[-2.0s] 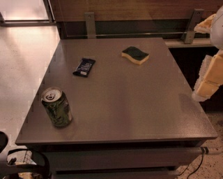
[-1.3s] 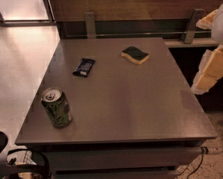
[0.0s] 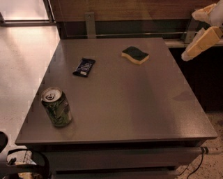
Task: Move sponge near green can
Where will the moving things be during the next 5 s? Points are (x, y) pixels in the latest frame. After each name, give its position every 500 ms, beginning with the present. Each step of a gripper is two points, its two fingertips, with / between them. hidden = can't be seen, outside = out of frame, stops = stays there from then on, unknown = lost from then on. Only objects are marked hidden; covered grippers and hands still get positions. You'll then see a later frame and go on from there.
robot gripper: (184, 58)/(193, 15) (182, 62)/(191, 22) (177, 63)/(187, 26) (170, 61)/(181, 27) (162, 62)/(174, 32) (152, 62)/(165, 37) (144, 62)/(159, 40) (139, 66)/(153, 45) (135, 66)/(149, 48) (134, 64)/(144, 50) (134, 62)/(141, 50)

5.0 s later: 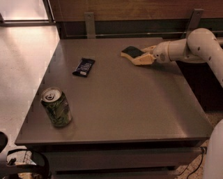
green and yellow sponge: (134, 55) (134, 55) (135, 53) (135, 50) (137, 44) (136, 50) (132, 67) (122, 78) (117, 82) (112, 85) (102, 92)
robot gripper: (134, 62)/(141, 50) (134, 62)/(141, 50) (135, 60)/(142, 49) (136, 57)/(142, 45) (139, 53)/(144, 38) (139, 59)/(143, 42) (135, 79)/(139, 59) (127, 90)/(129, 68) (123, 94)/(123, 71) (119, 97)/(119, 74) (108, 103)/(109, 80)

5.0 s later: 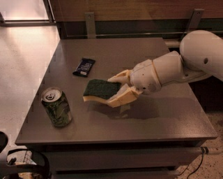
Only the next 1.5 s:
green and yellow sponge: (102, 92) (97, 94) (95, 95) (94, 95)
robot gripper: (108, 103)/(109, 80) (104, 106)/(104, 83) (101, 106)/(102, 84) (100, 106)/(101, 84)

